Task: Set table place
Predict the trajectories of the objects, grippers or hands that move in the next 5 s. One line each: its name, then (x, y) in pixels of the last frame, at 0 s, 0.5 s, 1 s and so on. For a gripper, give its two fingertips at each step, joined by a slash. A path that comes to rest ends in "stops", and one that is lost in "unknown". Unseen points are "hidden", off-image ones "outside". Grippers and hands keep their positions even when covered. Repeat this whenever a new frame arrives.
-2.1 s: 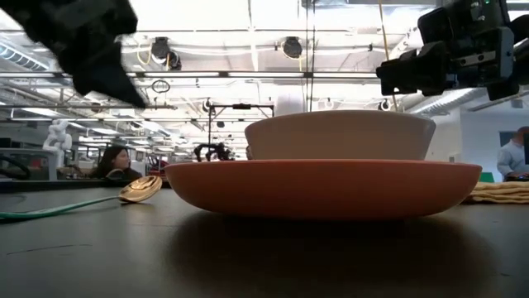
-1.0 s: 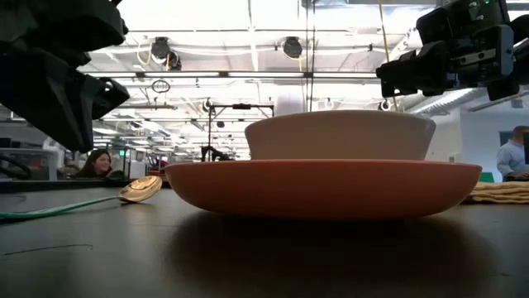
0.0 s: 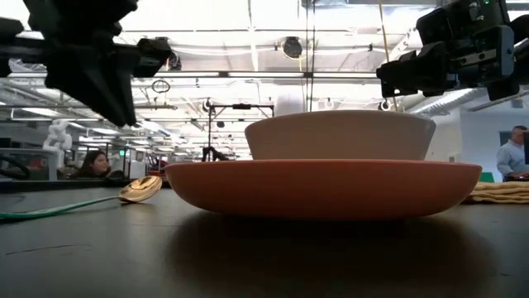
gold spoon with green handle: (85, 203) (85, 203) (85, 203) (85, 203) (85, 203) (85, 203) (85, 204) (85, 204) (85, 204) (85, 204) (125, 180)
left gripper: (121, 126)/(133, 125) (117, 162)/(152, 150) (105, 175)/(149, 162) (91, 183)/(140, 170) (84, 199)/(136, 185) (99, 204)/(150, 190) (98, 206)/(149, 192) (94, 206)/(147, 196) (92, 207)/(136, 199) (96, 207)/(116, 204) (126, 179)/(135, 177)

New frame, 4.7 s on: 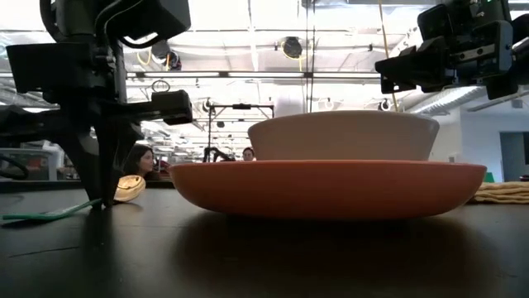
gold spoon with green handle: (85, 204) (152, 164) (166, 117) (199, 65) (292, 7) (330, 15) (354, 48) (379, 81) (375, 80) (379, 95) (380, 109)
left gripper: (98, 208)/(107, 207) (145, 160)/(154, 157) (153, 139)/(162, 136) (178, 99)/(186, 96) (269, 3)/(275, 2) (341, 9)/(347, 8) (358, 51)/(362, 48) (376, 94)/(378, 88) (374, 94)/(377, 87) (376, 108)/(378, 102) (374, 121)/(376, 116)

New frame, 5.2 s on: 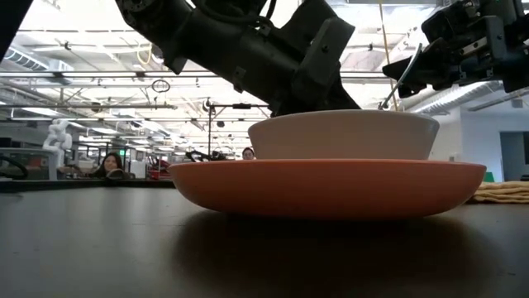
gold spoon with green handle: (378, 112) (390, 127) (397, 134) (407, 135) (423, 127) stops
left gripper: (371, 125)/(373, 119) (374, 146)/(368, 138) (371, 153)/(364, 144) (376, 147)/(362, 138) (408, 83)/(384, 88) (264, 17)/(259, 20) (200, 9)/(197, 12) (184, 26)/(181, 30) (168, 44)/(166, 48) (155, 55)/(153, 60) (152, 42)/(150, 47)
right gripper: (382, 68)/(384, 73) (381, 55)/(383, 60) (381, 51)/(383, 56) (381, 45)/(383, 50) (381, 46)/(383, 51) (382, 58)/(384, 63) (386, 46)/(388, 51) (394, 40)/(396, 45) (403, 34)/(404, 39) (410, 29)/(411, 34) (413, 31)/(415, 36)

